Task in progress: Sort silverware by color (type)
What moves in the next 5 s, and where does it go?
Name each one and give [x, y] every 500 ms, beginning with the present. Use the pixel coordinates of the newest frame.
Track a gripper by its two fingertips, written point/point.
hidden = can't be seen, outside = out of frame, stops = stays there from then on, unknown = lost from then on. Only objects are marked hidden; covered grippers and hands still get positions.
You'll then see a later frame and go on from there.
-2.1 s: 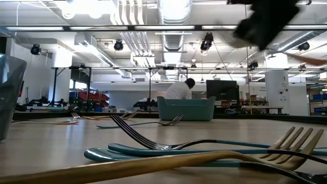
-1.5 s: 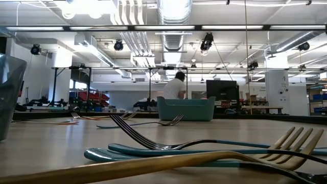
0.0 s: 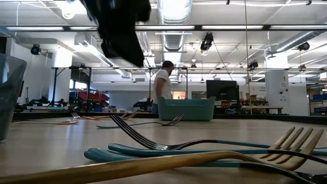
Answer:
blue-handled dark fork: [142, 123] [142, 123] [142, 123] [143, 123] [144, 123] [144, 123] [144, 123] [142, 110] [141, 97] [139, 83] [87, 63]
robot's left gripper: [140, 66]/[141, 62] [151, 104]/[153, 104] [143, 121]/[144, 123] [144, 120]/[146, 121] [142, 119]/[144, 120] [151, 109]/[152, 109] [145, 115]/[146, 115] [143, 127]/[145, 128] [144, 127]/[144, 127] [130, 81]/[130, 81] [13, 1]/[13, 1]
robot's right gripper: outside outside outside outside outside outside outside outside/[326, 27] outside/[326, 27] outside outside

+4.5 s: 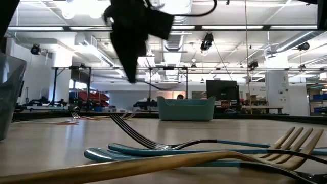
blue-handled dark fork: [139, 83] [87, 63] [34, 43] [3, 37] [4, 53] [4, 69] [4, 74] stops
pale-handled silver fork: [37, 122] [37, 122] [37, 122] [37, 122] [37, 122] [37, 122] [37, 122] [37, 122] [58, 103] [85, 82] [130, 51]
orange-and-cream-handled fork: [42, 122] [42, 122] [42, 122] [42, 122] [42, 122] [42, 122] [42, 122] [42, 122] [34, 116] [32, 113] [50, 125]
robot's left gripper: [130, 81]/[130, 81] [13, 1]/[13, 1] outside outside [25, 51]/[17, 44] [36, 97]/[33, 98] [36, 116]/[33, 118] [24, 127]/[21, 129] [37, 117]/[37, 117] [78, 84]/[78, 84] [137, 45]/[137, 45]
robot's right gripper: outside outside [323, 39]/[318, 39] [323, 38]/[319, 39] [324, 42]/[319, 43] [324, 45]/[320, 45] [323, 45]/[319, 45] [317, 45]/[313, 45] [317, 45]/[313, 45] [315, 45]/[311, 45] [253, 30]/[254, 30]

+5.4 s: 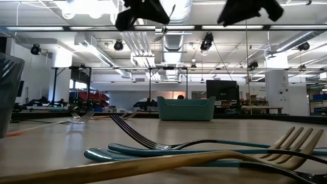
pale-handled silver fork: [165, 25] [174, 27] [175, 27] [173, 26] [181, 28] [258, 13] hidden hidden hidden hidden hidden
robot's left gripper: [168, 23]/[168, 23] [179, 26]/[179, 26] [180, 22]/[180, 22] [180, 20]/[180, 20] [179, 23]/[179, 23] [154, 29]/[154, 29] [138, 37]/[138, 37] [138, 36]/[138, 36] [132, 36]/[132, 36] [77, 36]/[77, 36] [65, 69]/[65, 69]
robot's right gripper: [218, 24]/[222, 26] [195, 13]/[204, 20] [183, 15]/[190, 22] [184, 19]/[189, 24] [185, 20]/[185, 20] [202, 10]/[202, 10] outside outside outside outside outside

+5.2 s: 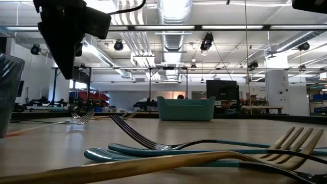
orange-and-cream-handled fork: [50, 125] [50, 125] [50, 125] [50, 125] [51, 125] [53, 125] [70, 121] [128, 102] [161, 69] [150, 47] [156, 33]
robot's left gripper: [67, 78]/[67, 78] [71, 80]/[72, 77] [62, 103]/[64, 102] [57, 117]/[58, 119] [58, 123]/[60, 124] [58, 130]/[59, 130] [76, 126]/[76, 126] [144, 96]/[144, 96] [173, 60]/[173, 60] [159, 37]/[159, 37] [161, 28]/[161, 28]
robot's right gripper: outside outside outside outside outside outside outside [289, 25]/[283, 33] [229, 53]/[231, 56] [182, 48]/[186, 51] [161, 23]/[164, 29]

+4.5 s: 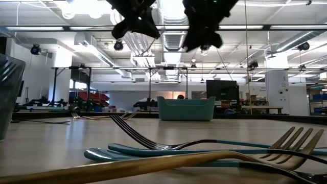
orange-and-cream-handled fork: [150, 47] [156, 33] [159, 27] [160, 28] [161, 28] [161, 30] [187, 30] [232, 25] hidden hidden hidden
robot's left gripper: [159, 37]/[159, 37] [161, 28]/[161, 28] [162, 22]/[162, 22] [166, 22]/[166, 22] [166, 24]/[166, 24] [166, 24]/[166, 24] [162, 21]/[165, 16] [140, 24]/[143, 20] [139, 26]/[142, 22] [137, 15]/[140, 9] [122, 13]/[124, 7]
robot's right gripper: [182, 48]/[186, 51] [161, 23]/[164, 29] [160, 22]/[165, 30] [159, 21]/[163, 28] [159, 28]/[160, 31] [160, 31]/[160, 31] [175, 38]/[175, 38] [248, 20]/[248, 20] outside outside outside

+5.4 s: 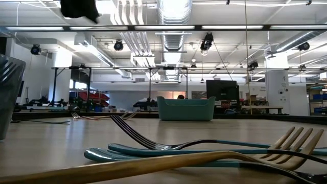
blue-handled dark fork: [36, 121] [36, 121] [36, 121] [36, 121] [36, 121] [37, 121] [42, 121] [68, 120] [88, 119] stops
robot's left gripper: [97, 23]/[99, 18] [42, 45]/[38, 39] [31, 99]/[26, 98] [55, 109]/[52, 109] [52, 123]/[49, 125] [56, 124]/[54, 125] [65, 124]/[65, 125] [95, 119]/[95, 119] [114, 102]/[114, 102] [97, 107]/[97, 106] [86, 125]/[87, 124]
robot's right gripper: outside outside [229, 17]/[230, 25] [209, 33]/[211, 39] [209, 34]/[210, 39] [209, 36]/[208, 40] [207, 38]/[207, 42] [207, 40]/[206, 44] [220, 45]/[218, 48] [229, 48]/[226, 51] [231, 47]/[228, 50]

